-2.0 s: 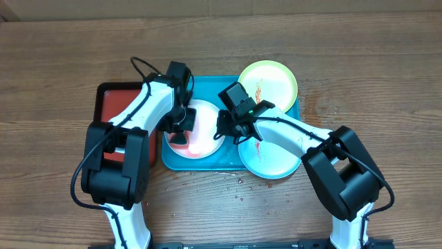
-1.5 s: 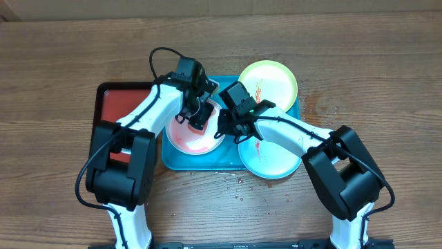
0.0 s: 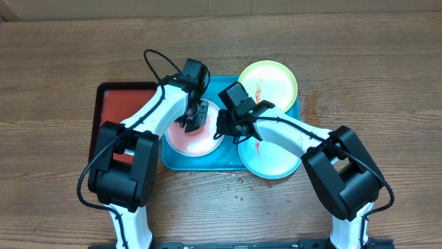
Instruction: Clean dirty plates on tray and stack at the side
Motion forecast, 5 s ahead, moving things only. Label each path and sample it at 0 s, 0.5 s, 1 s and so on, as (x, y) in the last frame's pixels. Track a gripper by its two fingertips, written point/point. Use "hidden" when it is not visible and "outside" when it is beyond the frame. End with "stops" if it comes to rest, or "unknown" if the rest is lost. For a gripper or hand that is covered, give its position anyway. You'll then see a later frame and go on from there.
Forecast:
pale pink plate: (194, 127) (197, 128) (200, 129) (204, 127) (209, 115) (210, 96) (212, 96) (207, 122) (261, 91) (337, 100) (336, 115)
pink and dark sponge: (194, 129) (183, 119) (171, 108) (162, 100) stops
robot's left gripper: (191, 121)/(191, 121) (213, 127)/(213, 127) (174, 103)/(174, 103) (162, 89)/(163, 89) stops
robot's right gripper: (228, 128)/(228, 128) (228, 128)/(228, 128) (227, 129)/(227, 129) (237, 127)/(237, 127) (238, 115)/(238, 115) (234, 103)/(234, 103) (234, 103)/(234, 103) (238, 119)/(238, 119) (307, 92)/(307, 92) (367, 130)/(367, 130) (357, 138)/(363, 143)

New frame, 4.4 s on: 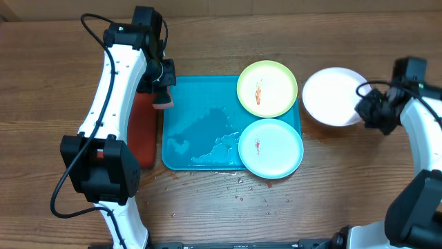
pale pink plate: (337, 97) (336, 115) stops
light blue plate: (271, 148) (271, 148) (271, 148) (271, 148) (270, 151) (235, 144) (207, 128) (207, 130) (207, 130) (208, 129) (208, 127)
pink and dark sponge: (162, 100) (162, 100) (162, 100) (162, 101) (162, 102) (162, 102) (162, 102) (162, 100) (164, 100) (169, 100) (180, 103)
robot's left gripper: (163, 90)/(163, 90) (163, 90)/(163, 90) (163, 90)/(163, 90) (163, 91)/(163, 91) (163, 92)/(163, 92) (163, 91)/(163, 91) (163, 91)/(163, 91) (163, 90)/(163, 90) (164, 90)/(165, 89) (170, 89)/(170, 89) (181, 91)/(181, 91)
robot's right gripper: (366, 117)/(366, 117) (360, 136)/(364, 140) (337, 130)/(345, 137) (300, 151)/(309, 154) (303, 156)/(303, 156) (268, 150)/(268, 150) (239, 138)/(239, 138) (237, 135)/(244, 137) (239, 126)/(247, 126) (240, 133)/(241, 133) (240, 134)/(240, 134)

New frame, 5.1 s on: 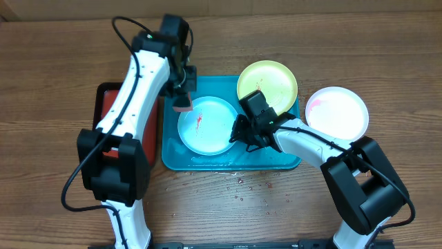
pink and dark sponge: (182, 104) (191, 125) (215, 133) (194, 128) (194, 130) (216, 137) (212, 123) (203, 135) (218, 134) (216, 124) (221, 133)
robot's left gripper: (184, 94)/(184, 94) (196, 119)/(196, 119) (223, 127)/(224, 127) (201, 123)/(201, 123) (195, 125)/(195, 125) (227, 128)/(227, 128) (196, 114)/(196, 114) (205, 134)/(205, 134) (232, 121)/(232, 121) (187, 120)/(187, 120) (213, 142)/(213, 142)

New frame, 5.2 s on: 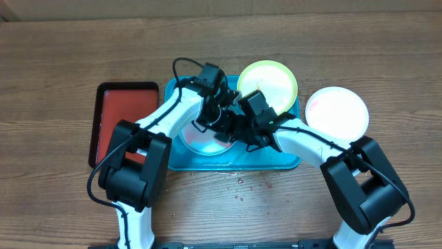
light blue plate: (209, 127) (208, 126) (207, 128) (212, 131) (222, 134) (242, 119) (253, 105) (260, 95) (283, 87) (271, 98) (275, 106)
pink and dark sponge: (224, 137) (206, 125) (183, 109) (182, 105) (189, 113) stops
robot's left gripper: (230, 129)/(231, 130) (200, 109)/(200, 109) (172, 100)/(172, 100) (181, 95)/(182, 95) (188, 103)/(188, 103) stops
robot's right gripper: (239, 134)/(239, 135) (239, 134)/(239, 134) (238, 135)/(238, 135) (242, 139)/(242, 139) (250, 131)/(250, 130) (272, 118)/(272, 118) (277, 112)/(277, 112) (284, 107)/(284, 107) (321, 105)/(321, 105) (292, 106)/(292, 106) (295, 113)/(296, 113)

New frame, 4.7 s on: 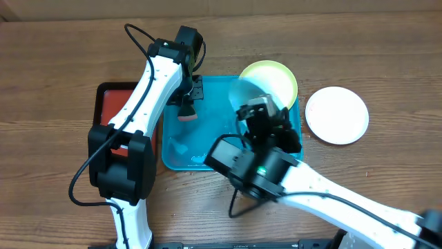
light blue plate: (255, 106) (289, 105) (322, 105) (348, 105) (343, 110) (337, 114) stops
yellow-green plate: (267, 89) (267, 89) (267, 89) (267, 89) (267, 89) (267, 89) (263, 99) (258, 109) (246, 122) (238, 130) (235, 129)
robot's right gripper: (279, 112)/(279, 112) (342, 107)/(342, 107) (400, 109)/(400, 109) (373, 129)/(373, 129) (347, 129)/(358, 139) (298, 104)/(312, 111) (285, 111)/(297, 115) (270, 143)/(278, 144) (252, 136)/(273, 132) (260, 125)/(271, 122) (264, 131)/(264, 131)

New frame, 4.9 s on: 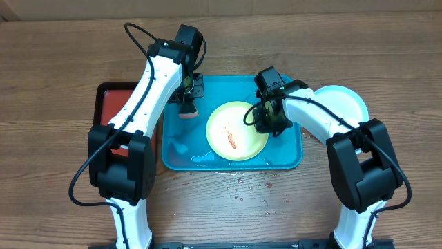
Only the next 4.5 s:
yellow-green plate: (237, 131) (225, 124) (224, 120) (221, 122) (217, 125) (215, 128) (214, 130) (215, 127) (214, 130) (214, 131)
pink and dark sponge: (188, 111) (191, 110) (207, 125) (209, 124) (211, 123) (210, 127) (219, 139) (221, 126) (203, 130) (214, 140)
robot's left gripper: (187, 100)/(187, 100) (191, 100)/(191, 100) (209, 114)/(209, 114) (213, 123)/(213, 123) (227, 112)/(228, 112) (203, 119)/(203, 119) (230, 139)/(231, 139) (222, 111)/(223, 111) (190, 121)/(190, 121) (224, 141)/(224, 141)
robot's right gripper: (265, 131)/(268, 130) (257, 132)/(257, 132) (254, 131)/(254, 131) (251, 132)/(251, 132) (251, 132)/(251, 132) (246, 135)/(246, 135) stops

